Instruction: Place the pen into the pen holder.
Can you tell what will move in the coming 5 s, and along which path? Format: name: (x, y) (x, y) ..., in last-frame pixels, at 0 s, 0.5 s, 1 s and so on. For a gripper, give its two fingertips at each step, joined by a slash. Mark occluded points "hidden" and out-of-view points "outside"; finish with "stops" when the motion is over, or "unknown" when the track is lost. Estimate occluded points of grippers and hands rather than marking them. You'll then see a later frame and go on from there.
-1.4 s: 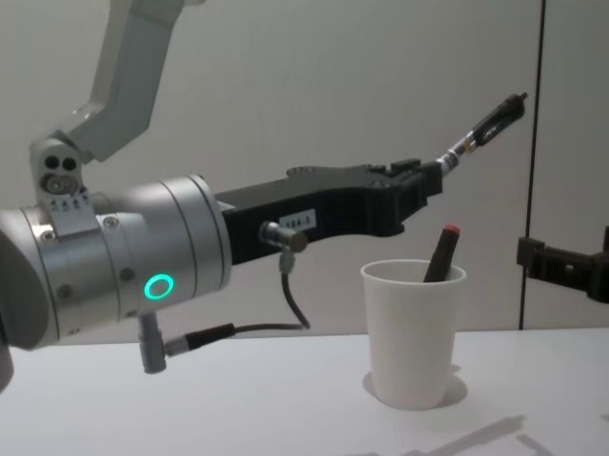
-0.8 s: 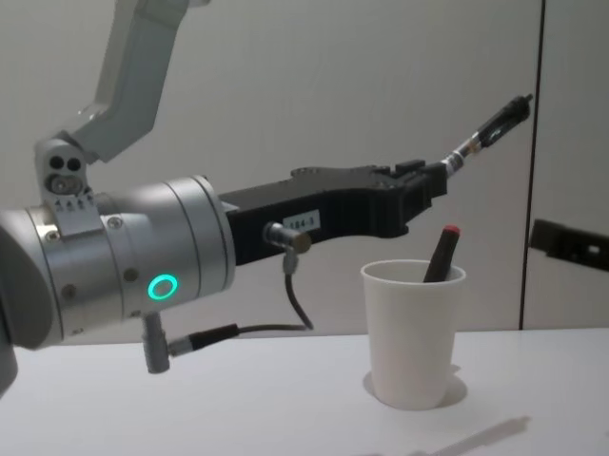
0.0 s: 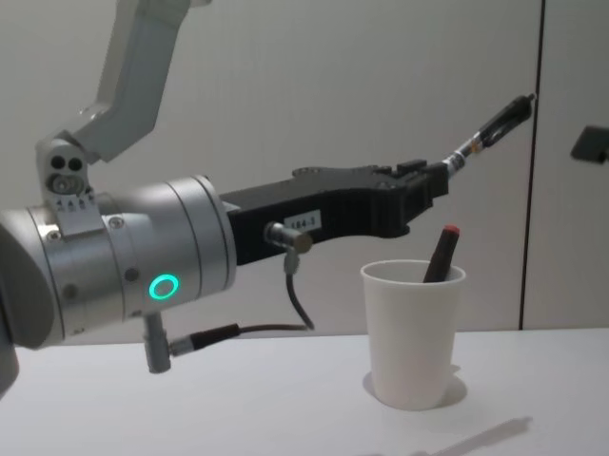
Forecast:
right gripper: (576, 150)/(607, 218) (547, 134)/(583, 211) (518, 118)/(557, 204) (490, 104)/(530, 198) (467, 100)/(507, 194) (451, 95)/(489, 188) (438, 93)/(476, 187) (434, 90)/(473, 184) (447, 78)/(481, 174) (445, 60)/(477, 158) (450, 58)/(482, 157)

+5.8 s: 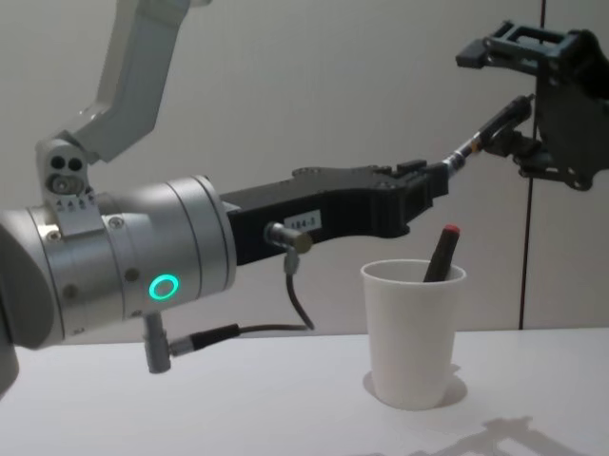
black and silver click pen: (467, 153) (464, 142) (463, 139) (461, 136) (462, 133) (469, 130) (501, 123) (499, 120) (487, 118) (472, 127) (443, 179)
left gripper: (443, 179)/(422, 173) (443, 179)/(422, 173) (443, 178)/(422, 172) (454, 180)/(416, 172) (474, 184)/(402, 171) (485, 185)/(392, 170) stops
right gripper: (460, 59)/(485, 143) (469, 83)/(483, 121) (473, 90)/(483, 115) (474, 90)/(483, 113) (476, 88)/(485, 111) (483, 86)/(492, 109) (515, 74)/(525, 95) (507, 72)/(521, 87) (489, 73)/(505, 80) (467, 83)/(487, 84) (435, 133)/(455, 133)

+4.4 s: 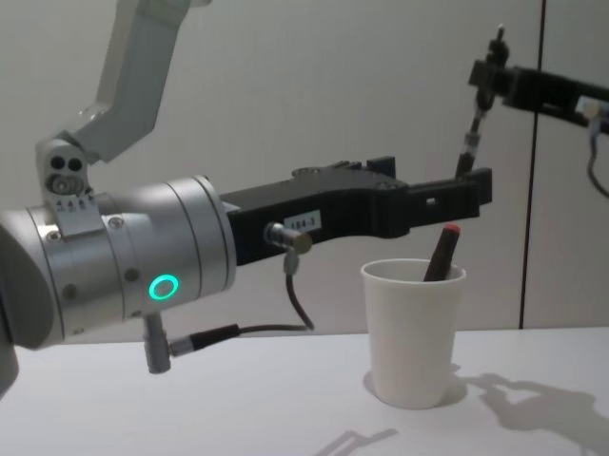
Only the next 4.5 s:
black and silver click pen: (478, 117) (449, 168) (430, 246) (428, 316) stops
left gripper: (487, 185)/(390, 170) (487, 185)/(390, 170) (487, 185)/(390, 170) (487, 185)/(390, 170) (487, 185)/(390, 170) (479, 188)/(383, 172) (440, 203)/(346, 184) (401, 218)/(310, 195) (345, 230)/(256, 202) (311, 235)/(222, 204)
right gripper: (474, 73)/(493, 74) (442, 123)/(461, 123) (414, 163)/(439, 161) (405, 175)/(445, 172) (414, 167)/(469, 164) (426, 165)/(495, 161) (453, 185)/(527, 180) (481, 206)/(559, 198) (510, 236)/(594, 224) (523, 249)/(607, 237)

